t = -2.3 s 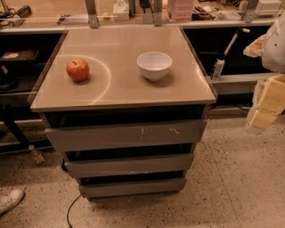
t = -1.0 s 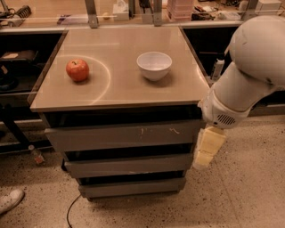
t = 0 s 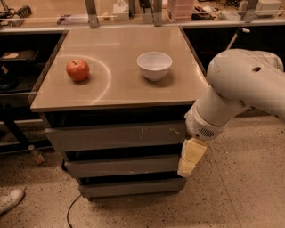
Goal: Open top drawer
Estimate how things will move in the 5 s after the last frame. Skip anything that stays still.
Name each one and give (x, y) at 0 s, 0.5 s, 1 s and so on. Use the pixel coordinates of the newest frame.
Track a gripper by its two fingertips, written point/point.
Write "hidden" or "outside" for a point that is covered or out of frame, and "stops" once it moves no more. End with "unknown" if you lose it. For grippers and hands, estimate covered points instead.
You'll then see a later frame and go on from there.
gray wooden drawer: (126, 109) (126, 109) (126, 109) (126, 109) (126, 109) (126, 109) (126, 109) (126, 118) (126, 127) (126, 133) (126, 136)
robot gripper with yellow fingers: (183, 175)/(185, 117) (174, 171)/(181, 120) (167, 170)/(177, 123) (167, 165)/(176, 120) (165, 162)/(173, 119) (162, 161)/(169, 119) (162, 164)/(167, 123) (168, 174)/(172, 131) (178, 189)/(181, 141) (187, 201)/(189, 149) (187, 201)/(189, 148)

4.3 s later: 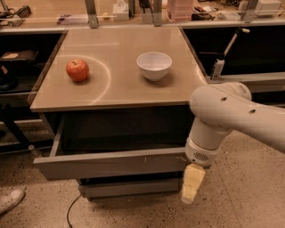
gray wooden drawer: (126, 132) (126, 135) (126, 138) (126, 138) (126, 138) (126, 141) (127, 146) (127, 150) (127, 153) (127, 157) (127, 161)
robot gripper with yellow fingers: (187, 201)/(189, 149) (187, 201)/(189, 148) (187, 201)/(190, 148) (172, 193)/(173, 143) (174, 197)/(173, 148) (180, 202)/(178, 153) (186, 210)/(184, 160) (193, 221)/(190, 166) (195, 226)/(193, 171) (198, 226)/(195, 175) (206, 226)/(202, 181)

